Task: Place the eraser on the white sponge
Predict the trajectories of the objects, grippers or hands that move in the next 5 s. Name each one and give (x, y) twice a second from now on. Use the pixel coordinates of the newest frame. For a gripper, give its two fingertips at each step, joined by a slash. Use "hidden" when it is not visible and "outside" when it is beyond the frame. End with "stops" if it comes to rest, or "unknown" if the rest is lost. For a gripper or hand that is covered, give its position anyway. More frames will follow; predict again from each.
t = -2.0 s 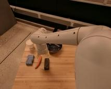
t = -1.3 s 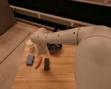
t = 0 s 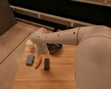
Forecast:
robot's right gripper: (39, 59)/(49, 57) (39, 58)/(50, 57) (40, 56)/(50, 57) (38, 58)/(48, 59) (38, 61)/(48, 62) (39, 61)/(49, 63) (39, 62)/(50, 63) (40, 61)/(50, 63) (40, 61)/(51, 63) (40, 62)/(51, 63) (42, 64)/(52, 66)

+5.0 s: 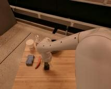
black eraser: (47, 64) (48, 64) (47, 64) (47, 64) (47, 64) (49, 63) (48, 61) (43, 55) (36, 53) (30, 52) (24, 52)
robot's right gripper: (42, 64)/(52, 66) (45, 65)/(55, 67) (43, 62)/(53, 64) (44, 65)/(54, 66) (46, 67)/(52, 67) (49, 66)/(50, 66) (49, 64)/(50, 64) (44, 58)/(45, 58) (32, 53)/(33, 53) (31, 53)/(32, 53) (26, 53)/(27, 53)

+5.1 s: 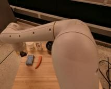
black eraser: (23, 52) (23, 52) (23, 53) (25, 54) (26, 55) (28, 57) (29, 57) (27, 57) (26, 58) (28, 57) (29, 57)
robot's right gripper: (24, 54)/(25, 53) (24, 54)/(25, 54) (25, 55)/(26, 55) (25, 56)/(25, 56) (27, 58)/(27, 57) (28, 59)/(29, 59) (30, 59)/(31, 59) (28, 60)/(29, 60) (26, 60)/(27, 60) (28, 60)/(29, 59) (30, 60)/(31, 60)

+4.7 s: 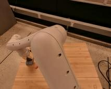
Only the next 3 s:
robot's right gripper: (30, 59)/(31, 59) (30, 60)/(31, 60) (27, 61)/(33, 59) (24, 61)/(35, 58) (24, 61)/(36, 58) (22, 60)/(34, 56) (12, 55)/(26, 49)

